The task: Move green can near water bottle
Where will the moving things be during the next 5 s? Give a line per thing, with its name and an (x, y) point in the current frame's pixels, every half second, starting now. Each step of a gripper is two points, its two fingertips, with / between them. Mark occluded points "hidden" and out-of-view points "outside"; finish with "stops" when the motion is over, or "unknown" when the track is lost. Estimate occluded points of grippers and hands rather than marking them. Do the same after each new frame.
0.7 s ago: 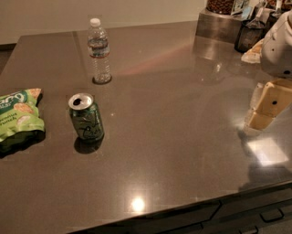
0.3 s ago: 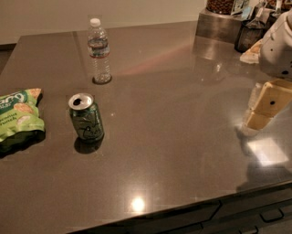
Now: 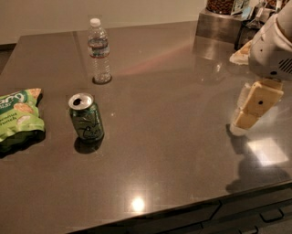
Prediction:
green soda can: (86, 117) (86, 117) (86, 117) (86, 117) (86, 117) (86, 117) (86, 118) (89, 116) (98, 103) (106, 90) (104, 82)
robot gripper: (235, 132)/(230, 59) (192, 133)/(191, 67) (150, 134)/(158, 69) (114, 134)/(130, 69) (90, 139)/(109, 73) (75, 146)/(94, 81) (67, 138)/(82, 90) (66, 123)/(78, 93) (77, 107)/(89, 80) (86, 90)/(98, 67) (85, 81)/(96, 61)

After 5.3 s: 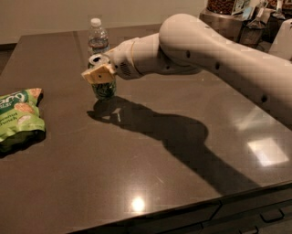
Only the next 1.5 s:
green soda can: (102, 77) (105, 75) (114, 74) (118, 73)
robot gripper: (83, 75)/(95, 57) (87, 72)/(98, 56) (98, 70)/(108, 55) (102, 69)/(112, 54)

